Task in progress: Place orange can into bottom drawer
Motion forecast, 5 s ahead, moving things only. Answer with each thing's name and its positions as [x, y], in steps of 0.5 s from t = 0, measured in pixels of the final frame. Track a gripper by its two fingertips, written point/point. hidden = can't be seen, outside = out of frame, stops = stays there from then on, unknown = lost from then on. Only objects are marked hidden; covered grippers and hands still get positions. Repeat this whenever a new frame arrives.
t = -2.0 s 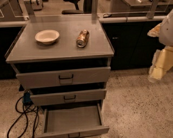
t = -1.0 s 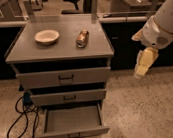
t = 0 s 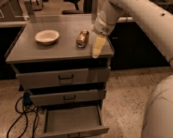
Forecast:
robot gripper with yellow fingers: [95, 57]/[92, 30] [97, 57]/[95, 30] [97, 54]/[95, 27] [96, 43]/[95, 15] [97, 40]/[96, 12] [92, 44]/[86, 17] [85, 46]/[78, 21] [84, 44]/[79, 19] [83, 43]/[80, 19] [82, 43]/[82, 20] [83, 45]/[81, 23]

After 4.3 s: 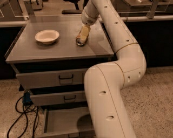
orange can: [82, 37] [82, 37] [82, 37] [81, 37] [81, 37] [78, 32] [71, 18] [68, 12] [66, 11] hidden hidden
robot gripper with yellow fingers: [82, 42]/[82, 19] [82, 45]/[81, 22] [83, 47]/[81, 25] [83, 48]/[80, 28] [82, 47]/[80, 29] [81, 42]/[77, 24] [77, 28]/[71, 10] [74, 22]/[67, 4] [73, 20]/[66, 1] outside outside

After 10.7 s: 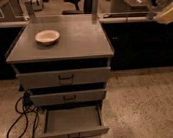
orange can: [163, 1] [158, 11] [155, 19] [138, 43] [121, 67] [110, 86] [109, 93] [106, 92] [103, 94] [101, 97] [100, 99]
robot gripper with yellow fingers: [157, 20]/[169, 0] [149, 35]/[163, 0] [145, 43]/[161, 0] [129, 64]/[144, 25] [114, 85]/[126, 51] [103, 101]/[115, 70] [104, 108]/[114, 78] [100, 106]/[111, 80] [98, 106]/[108, 83] [96, 108]/[107, 86] [95, 110]/[104, 89]

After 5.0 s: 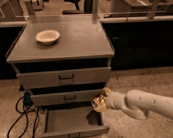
orange can: [100, 99] [96, 105] [94, 111] [93, 110] [92, 109] [91, 109] [90, 112] [89, 113] [87, 113] stops
robot gripper with yellow fingers: [95, 110]/[104, 89] [92, 115]/[99, 95] [91, 120]/[97, 101] [90, 120]/[96, 100] [90, 118]/[94, 99] [90, 118]/[92, 99] [89, 121]/[91, 103] [88, 122]/[90, 104] [86, 122]/[87, 105] stops

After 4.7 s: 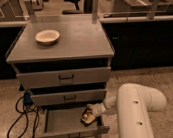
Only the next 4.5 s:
robot gripper with yellow fingers: [86, 123]/[88, 105] [86, 123]/[88, 106] [85, 123]/[88, 106] [85, 123]/[88, 106] [84, 123]/[87, 107] [83, 123]/[86, 107] [83, 123]/[87, 108] [83, 124]/[87, 107] [83, 125]/[88, 106] [84, 125]/[89, 105]

